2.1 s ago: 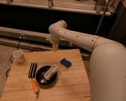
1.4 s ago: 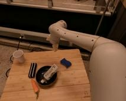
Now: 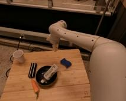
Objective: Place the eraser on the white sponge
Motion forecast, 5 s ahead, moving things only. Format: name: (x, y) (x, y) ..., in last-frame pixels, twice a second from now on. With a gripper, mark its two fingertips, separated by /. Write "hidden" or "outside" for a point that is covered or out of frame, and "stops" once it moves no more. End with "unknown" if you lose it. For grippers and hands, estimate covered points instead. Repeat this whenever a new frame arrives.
black and white striped eraser: (33, 70) (33, 70) (33, 70) (33, 70) (33, 70) (33, 71) (33, 71) (34, 69) (35, 62) (42, 54) (52, 51)
robot's right gripper: (54, 51)/(46, 40) (49, 52)/(39, 44) (40, 56)/(26, 53) (36, 60)/(22, 63) (39, 62)/(26, 65) (41, 64)/(28, 67) (39, 66)/(28, 69) (37, 66)/(29, 69) (36, 60)/(32, 60) (43, 50)/(39, 50) (54, 47)/(50, 46)

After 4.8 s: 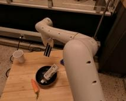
black and white striped eraser: (48, 50) (58, 52) (62, 55) (62, 55) (62, 55) (62, 55) (62, 55) (63, 58) (63, 60) (64, 62) (65, 63)
robot's right gripper: (49, 47)/(45, 47) (60, 50)/(56, 49) (64, 52)/(60, 52) (64, 53)/(60, 52) (63, 52)/(62, 52) (63, 52)/(62, 52) (63, 53)/(62, 53) (63, 55)/(62, 55) (65, 58)/(64, 58) (65, 60)/(64, 60) (66, 60)/(65, 60)

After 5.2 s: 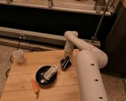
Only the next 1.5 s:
robot's right gripper: (67, 61)/(64, 60) (70, 62)/(61, 58) (71, 62)/(60, 58) (71, 61)/(61, 57)

